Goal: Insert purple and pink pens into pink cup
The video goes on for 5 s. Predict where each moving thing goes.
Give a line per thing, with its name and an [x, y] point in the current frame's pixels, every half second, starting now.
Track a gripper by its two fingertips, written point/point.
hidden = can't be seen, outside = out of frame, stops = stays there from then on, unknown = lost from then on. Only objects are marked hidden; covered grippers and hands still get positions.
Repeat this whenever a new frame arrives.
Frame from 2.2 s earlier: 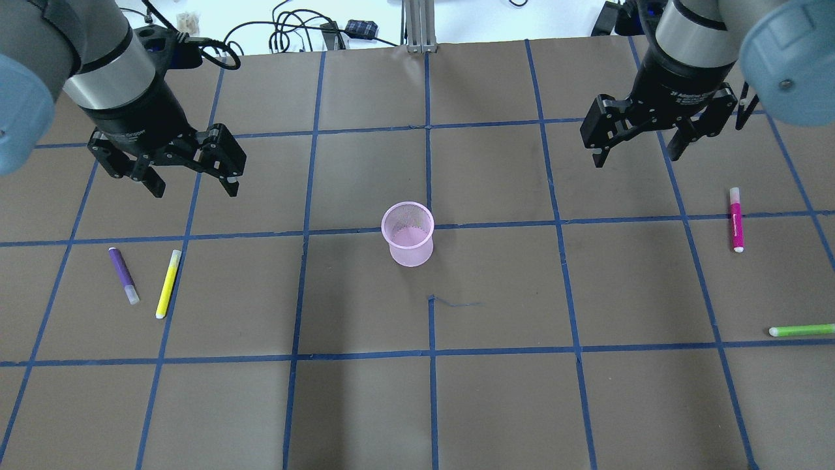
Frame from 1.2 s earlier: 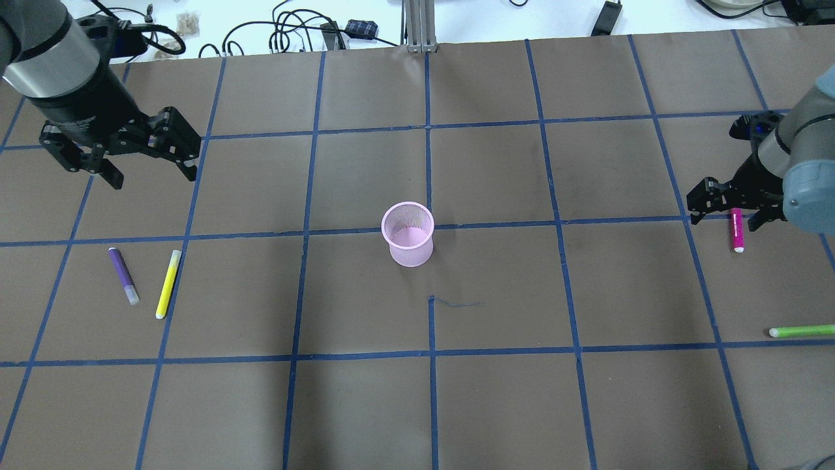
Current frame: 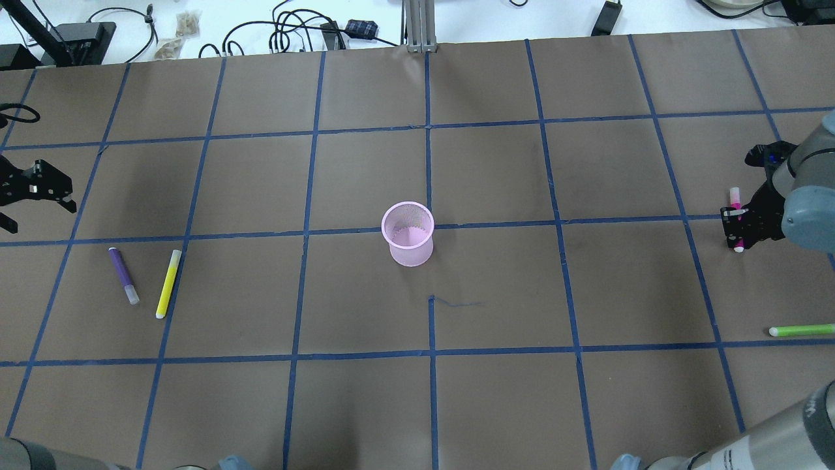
pink pen: [736, 219] [739, 216] [703, 198] [605, 182] [522, 193] [440, 204] [385, 214] [384, 223] [402, 235] stops
purple pen: [124, 275] [124, 275] [124, 275] [122, 273] [115, 266] [108, 258] [97, 244] [77, 216] [95, 200] [131, 179] [191, 156]
robot's left gripper: [20, 229]/[74, 210] [61, 250]/[108, 230] [88, 255]/[127, 235] [100, 259]/[128, 243] [108, 261]/[127, 251] [112, 256]/[120, 252] [77, 219]/[86, 215] [66, 193]/[75, 190] [82, 177]/[91, 173] [113, 156]/[122, 153] [174, 130]/[183, 126]
robot's right gripper: [730, 240]/[756, 242] [742, 239]/[752, 240] [724, 224]/[735, 226] [569, 192]/[578, 197] [433, 208]/[441, 216] [380, 217]/[386, 226] [363, 216]/[367, 226] [364, 222]/[368, 231] [370, 197]/[383, 228] [428, 160]/[452, 193] [520, 129]/[571, 156]

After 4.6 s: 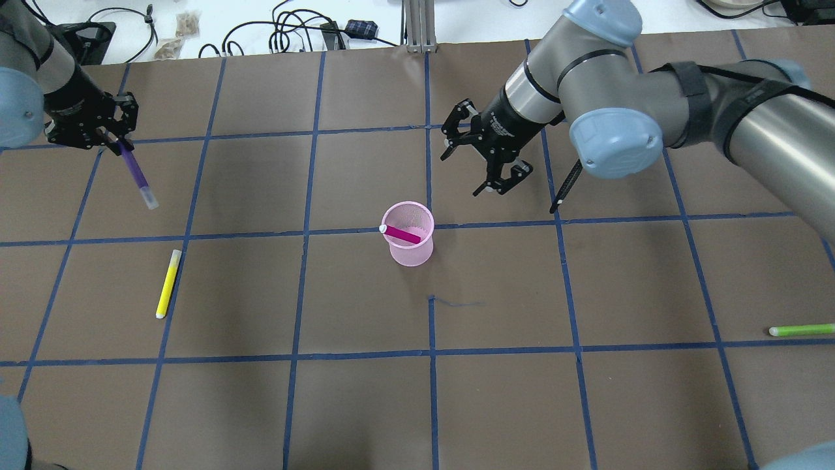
purple pen: [137, 175] [206, 154] [289, 144] [356, 160] [377, 182] hidden hidden hidden hidden [403, 226] [403, 226]
robot's left gripper: [121, 152]/[131, 148] [187, 126]/[197, 122] [269, 113]/[278, 108] [331, 130]/[339, 125] [356, 152]/[365, 147] [372, 160]/[380, 155] [377, 177]/[385, 172] [381, 184]/[389, 179] [370, 191]/[404, 171] [356, 173]/[405, 153] [275, 139]/[332, 126]
robot's right gripper: [445, 159]/[472, 191] [536, 121]/[590, 145] [582, 97]/[652, 109] [596, 101]/[670, 103] [595, 113]/[669, 110] [598, 118]/[672, 113] stops

